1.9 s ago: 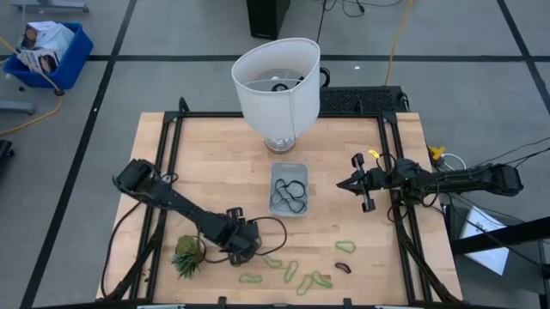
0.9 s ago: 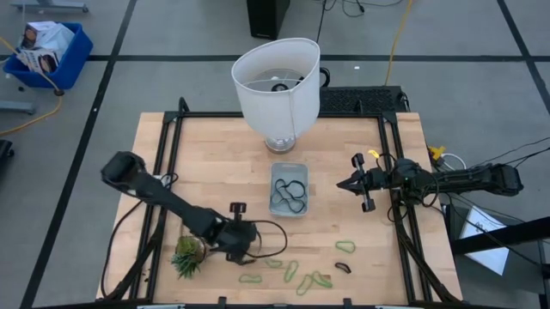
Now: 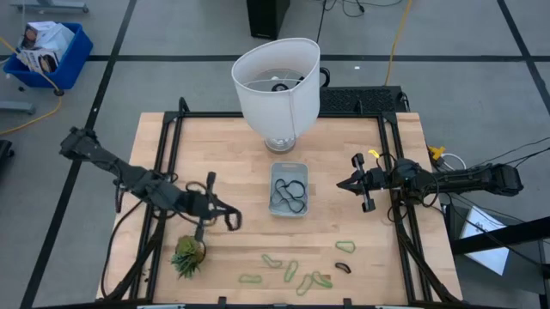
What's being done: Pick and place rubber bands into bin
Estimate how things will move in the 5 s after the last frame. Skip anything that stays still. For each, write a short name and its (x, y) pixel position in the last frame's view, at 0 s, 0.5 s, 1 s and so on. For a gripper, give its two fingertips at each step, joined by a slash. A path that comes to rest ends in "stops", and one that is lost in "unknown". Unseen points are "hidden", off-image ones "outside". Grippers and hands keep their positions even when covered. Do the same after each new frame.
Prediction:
black rubber band: (233, 221) (227, 221) (240, 198) (266, 193) (282, 191) stops
robot's left gripper: (238, 210)/(238, 210) (233, 210)/(233, 210) (241, 188)/(241, 188) (268, 182)/(268, 183) (290, 181)/(290, 181) (293, 185)/(293, 187) (292, 187)/(289, 200) (259, 190)/(259, 190) (239, 196)/(239, 197) (225, 193)/(225, 193) (221, 194)/(221, 194)

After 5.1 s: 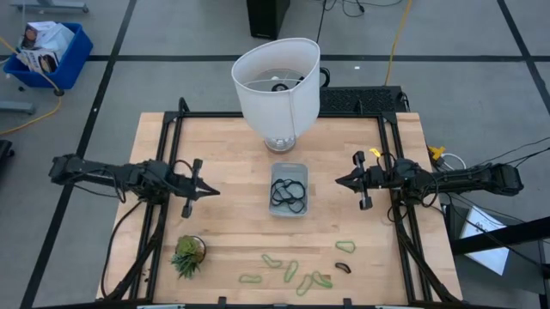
green rubber band: (345, 246) (345, 246) (345, 246) (345, 246) (345, 246) (345, 246) (345, 246) (345, 246) (341, 240) (333, 228) (325, 217)
robot's left gripper: (220, 194)/(220, 194) (220, 189)/(220, 190) (222, 177)/(222, 177) stops
robot's right gripper: (336, 182)/(336, 182) (335, 183)/(335, 183) (332, 196)/(332, 196) (335, 230)/(335, 230) (337, 246)/(338, 242) (350, 248)/(351, 240) (350, 246)/(352, 239) (353, 244)/(354, 239) (353, 242)/(353, 242) (339, 236)/(339, 236) (331, 213)/(331, 213)

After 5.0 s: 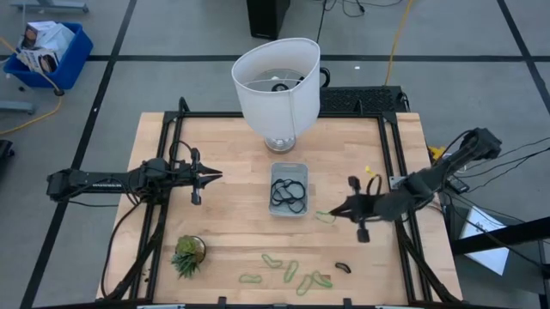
green rubber band: (325, 217) (339, 199) (341, 198) (329, 192) (297, 191) (289, 187) stops
robot's right gripper: (331, 213)/(331, 213) (345, 198)/(345, 198) (348, 193)/(348, 193) (337, 188)/(337, 188) (301, 187)/(301, 187) (292, 188)/(292, 188) (292, 189)/(293, 184) (292, 188)/(293, 179) (314, 178)/(314, 177) (335, 184)/(335, 184) (339, 190)/(339, 190)

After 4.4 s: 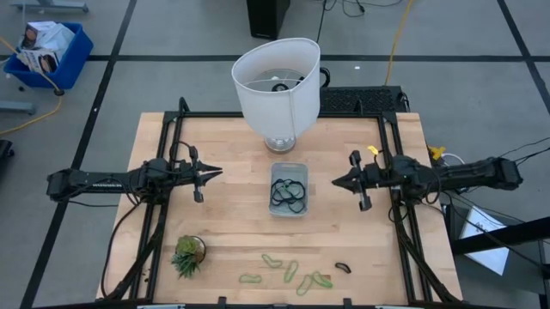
robot's left gripper: (222, 169)/(223, 172) (223, 170)/(223, 173) (223, 177)/(223, 178) (227, 191)/(227, 191) (249, 230)/(249, 230) (255, 268)/(254, 268) (251, 275)/(249, 281) (253, 266)/(250, 280) (251, 266)/(248, 277) (251, 274)/(251, 274) (243, 236)/(243, 236)
robot's right gripper: (333, 180)/(333, 180) (339, 189)/(339, 189) stops

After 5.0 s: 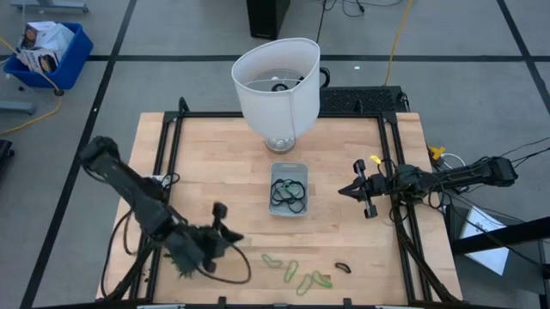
green rubber band: hidden hidden hidden (228, 185) (257, 184) hidden hidden hidden (288, 197) stops
robot's left gripper: (243, 236)/(243, 236) (225, 211)/(225, 211) (226, 199)/(226, 199) (227, 182)/(227, 182) (258, 180)/(258, 180) (291, 194)/(291, 194) (292, 196)/(291, 199) (288, 182)/(286, 193) (277, 187)/(277, 189) (244, 177)/(244, 178) (222, 171)/(222, 171)

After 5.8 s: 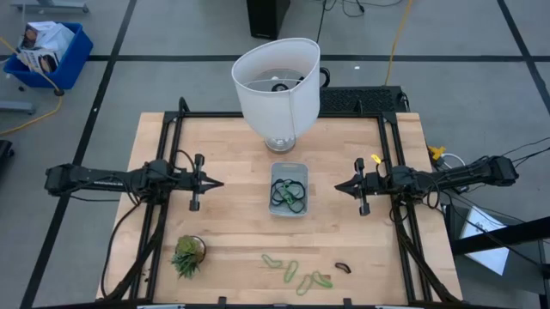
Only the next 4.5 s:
small black rubber band: (343, 268) (343, 268) (343, 268) (343, 268) hidden hidden hidden hidden (329, 245) (340, 219)
robot's right gripper: (335, 188)/(335, 188) (333, 197)/(333, 197) (333, 228)/(332, 227) (339, 251)/(338, 246) (340, 264)/(338, 251) (339, 272)/(336, 259) (343, 273)/(341, 260) (344, 264)/(344, 263) (331, 245)/(331, 245) (341, 215)/(341, 215)

